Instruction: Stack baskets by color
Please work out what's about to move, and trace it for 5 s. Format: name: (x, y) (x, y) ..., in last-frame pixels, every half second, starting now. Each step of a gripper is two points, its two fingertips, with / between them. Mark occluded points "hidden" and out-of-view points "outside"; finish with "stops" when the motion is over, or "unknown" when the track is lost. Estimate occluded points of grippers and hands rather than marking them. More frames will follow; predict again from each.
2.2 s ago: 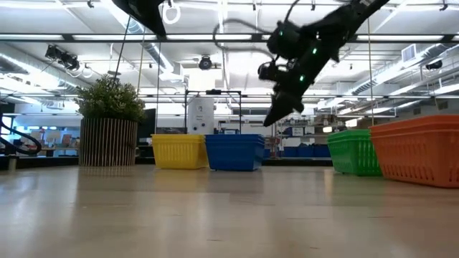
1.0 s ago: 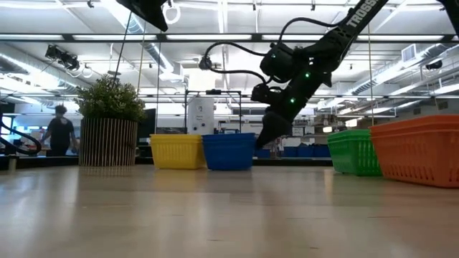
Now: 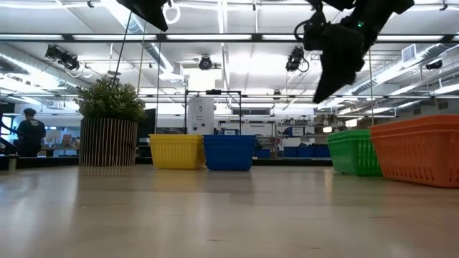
stack of green baskets: (361, 153) (361, 153) (361, 152) (297, 141) (287, 148) (283, 153) stops
stack of orange baskets: (422, 150) (422, 150) (422, 150) (422, 150) (422, 150) (422, 150) (422, 150) (422, 150) (422, 150) (419, 151) (370, 148)
robot's right gripper: (312, 103)/(312, 103) (327, 132)/(337, 136) (339, 159)/(345, 157) (294, 144)/(293, 143) (279, 148)/(279, 148) (274, 156)/(273, 154) (287, 125)/(286, 125) (333, 91)/(335, 102) (371, 95)/(387, 106) (392, 143)/(398, 144) (370, 142)/(369, 141)

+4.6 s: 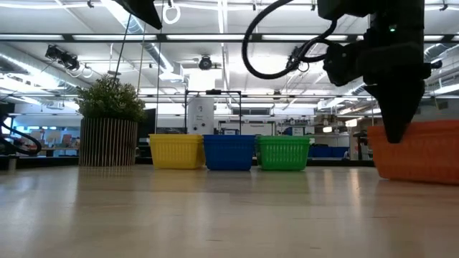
stack of orange baskets: (418, 151) (358, 148) (338, 153) (337, 153) (337, 153) (336, 153) stops
robot's left gripper: (155, 25)/(161, 29) (155, 26)/(160, 30) (154, 34)/(159, 38) (154, 36)/(159, 39) (154, 36)/(159, 39) (154, 36)/(159, 40) (153, 38)/(158, 41) (152, 39)/(157, 42) (143, 78)/(145, 80) (189, 115)/(189, 115) (184, 146)/(184, 146)
robot's right gripper: (394, 144)/(396, 144) (363, 144)/(362, 144) (337, 150)/(336, 150) (335, 151)/(331, 149) (329, 133)/(324, 131) (358, 133)/(358, 133) (350, 151)/(350, 151) (348, 149)/(348, 149) (341, 120)/(341, 120) (282, 84)/(282, 84) (270, 102)/(270, 102)

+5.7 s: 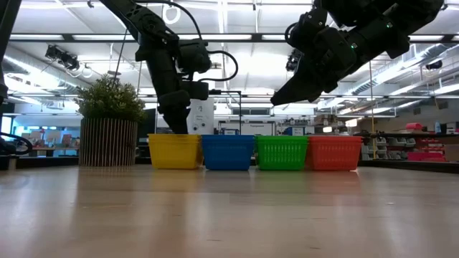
robot's left gripper: (186, 146)/(186, 146) (197, 118)/(197, 118) (197, 112)/(197, 112) stops
robot's right gripper: (270, 102)/(270, 103) (283, 118)/(283, 118) (267, 138)/(267, 138) (261, 134)/(261, 134) (289, 134)/(289, 134) (285, 138)/(285, 138) (286, 129)/(286, 129) (289, 142)/(289, 142) (299, 129)/(299, 129) (322, 136)/(322, 136) (324, 142)/(324, 142)

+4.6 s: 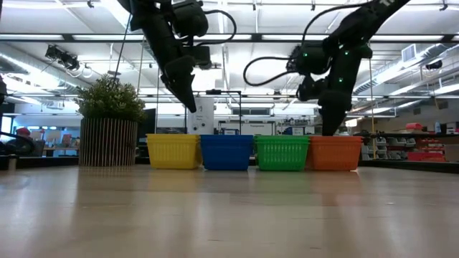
robot's left gripper: (194, 112)/(194, 112) (195, 112)/(195, 111) (195, 112)/(195, 112) (195, 111)/(195, 111) (195, 111)/(195, 111) (195, 111)/(195, 111) (195, 112)/(195, 111) (196, 111)/(196, 111) (195, 111)/(195, 111) (193, 112)/(193, 112) (175, 114)/(175, 114)
robot's right gripper: (323, 142)/(323, 142) (324, 140)/(324, 140) (326, 139)/(326, 139) (345, 123)/(345, 123) (345, 143)/(345, 143) (340, 142)/(340, 142) (339, 135)/(339, 135) (348, 109)/(348, 109) (352, 144)/(352, 144) (347, 138)/(347, 138) (333, 81)/(333, 81)

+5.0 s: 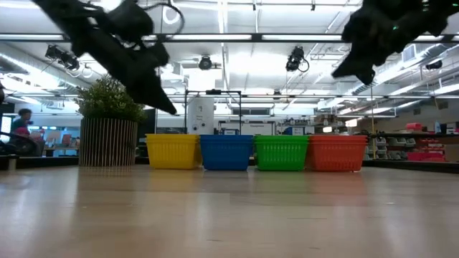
robot's left gripper: (175, 114)/(175, 114) (167, 82)/(167, 82) (165, 80)/(165, 80) (134, 84)/(134, 84) (124, 66)/(123, 66) (122, 70)/(122, 70) (123, 69)/(122, 68) stops
robot's right gripper: (333, 81)/(333, 81) (351, 54)/(351, 54) (367, 66)/(367, 66) (371, 63)/(370, 64) (370, 63)/(370, 64) (370, 63)/(370, 63) (370, 63)/(370, 63) (370, 63)/(370, 63) (362, 64)/(362, 64) stops

